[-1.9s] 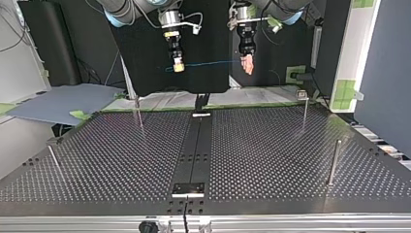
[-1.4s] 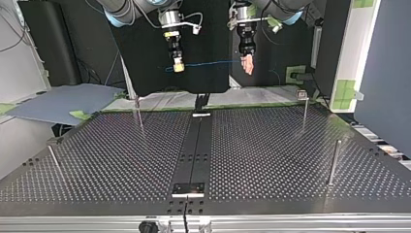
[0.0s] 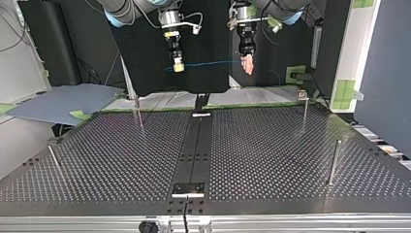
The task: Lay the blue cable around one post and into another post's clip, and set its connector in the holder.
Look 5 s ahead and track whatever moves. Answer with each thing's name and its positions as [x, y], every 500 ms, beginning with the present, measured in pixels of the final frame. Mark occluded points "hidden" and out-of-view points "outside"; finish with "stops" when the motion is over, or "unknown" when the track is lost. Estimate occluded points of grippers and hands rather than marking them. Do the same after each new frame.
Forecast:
blue cable: [211, 63] [211, 63] [211, 63] [211, 63] [214, 59] [218, 54] [216, 56] [215, 68] [216, 79] [225, 87] [235, 96]
robot's left gripper: [247, 63] [247, 63] [247, 63] [248, 62] [248, 61] [255, 42] [253, 44] [255, 52] [259, 66] [264, 80] [286, 93]
robot's right gripper: [179, 67] [179, 67] [179, 67] [179, 67] [179, 67] [190, 61] [182, 62] [180, 74] [173, 85] [176, 89] [183, 100]

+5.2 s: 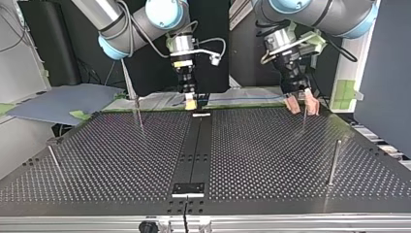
blue cable: [239, 99] [260, 108] [268, 115] [279, 124] [296, 135] [310, 141] [305, 147] [296, 152] [290, 151] [286, 147] [280, 144]
robot's left gripper: [299, 102] [336, 107] [345, 113] [365, 135] [392, 149] outside [395, 170] [387, 169] [375, 166] [367, 163] [357, 159]
robot's right gripper: [190, 103] [203, 114] [218, 118] [226, 126] [236, 134] [248, 137] [248, 143] [235, 150] [231, 148] [226, 141] [223, 135]

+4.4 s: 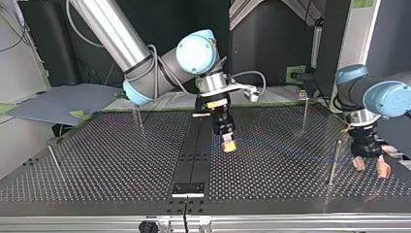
blue cable: [287, 148] [281, 144] [275, 142] [268, 141] [262, 139] [256, 133] [251, 128] [246, 118] [241, 105] [237, 97] [231, 101]
robot's left gripper: [369, 164] [358, 159] [355, 159] stops
robot's right gripper: [228, 143] [223, 136] [218, 130] [198, 125] [182, 115] [171, 95] [157, 87] [143, 83] [130, 76] [119, 70] [105, 79]

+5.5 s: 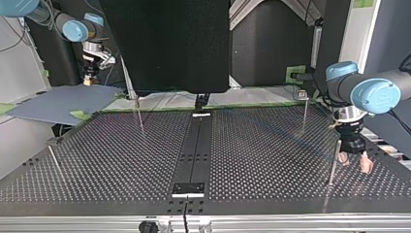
blue cable: [226, 104] [228, 104] [231, 104] [233, 104] stops
robot's left gripper: [353, 159] [354, 159] [354, 159] [348, 158] [350, 152] [347, 144] [373, 137] [365, 140] [383, 153] [374, 156] [372, 156]
robot's right gripper: [91, 81] [107, 85] [106, 84] [104, 85] [105, 85] stops

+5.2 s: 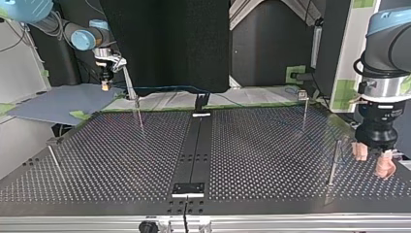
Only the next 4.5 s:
robot's left gripper: [372, 155] [369, 154] [369, 154] [369, 154] [367, 154] [367, 154] [364, 150] [346, 137] [294, 117] [264, 99]

